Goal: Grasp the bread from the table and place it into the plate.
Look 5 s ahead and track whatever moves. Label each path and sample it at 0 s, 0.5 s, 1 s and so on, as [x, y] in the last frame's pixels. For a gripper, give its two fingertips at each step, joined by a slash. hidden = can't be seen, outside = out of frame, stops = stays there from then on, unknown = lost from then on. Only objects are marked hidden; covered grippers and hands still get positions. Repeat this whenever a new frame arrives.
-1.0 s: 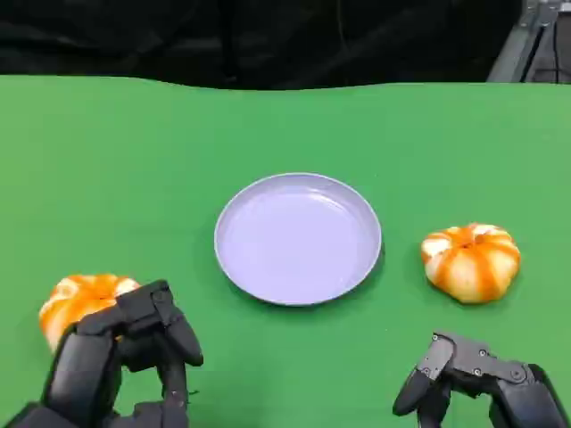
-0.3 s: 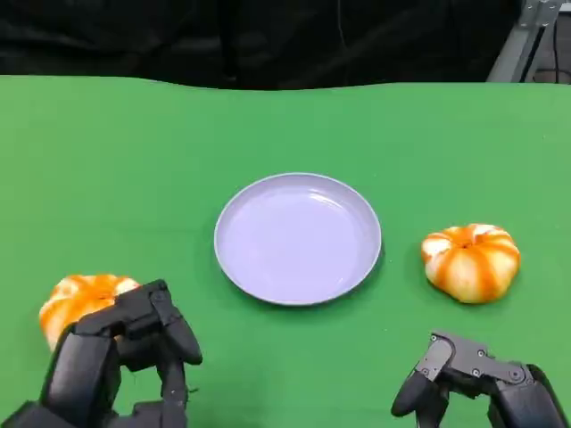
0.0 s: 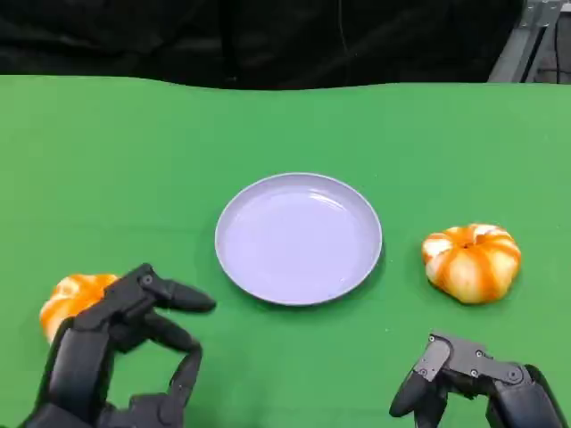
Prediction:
orange striped bread bun: [94, 314] [94, 314] [94, 314] [97, 309] [133, 272] [198, 216] [250, 212] [282, 232] [282, 247] stops
left gripper: [197, 348]/[215, 305] [138, 355]/[143, 237] [125, 355]/[117, 264] [104, 345]/[121, 277] [129, 317]/[161, 253] [192, 267]/[227, 202] [248, 262]/[287, 185] [292, 270]/[326, 180] [310, 280]/[307, 187] [279, 269]/[283, 177] [195, 324]/[228, 296]
right gripper: [434, 391]/[393, 413] [433, 390]/[391, 411] [433, 390]/[390, 411] [433, 390]/[391, 412] [434, 391]/[391, 412] [434, 394]/[391, 416] [432, 399]/[390, 422] [429, 404]/[387, 426] [426, 402]/[384, 426] [422, 401]/[380, 424] [425, 399]/[383, 421]

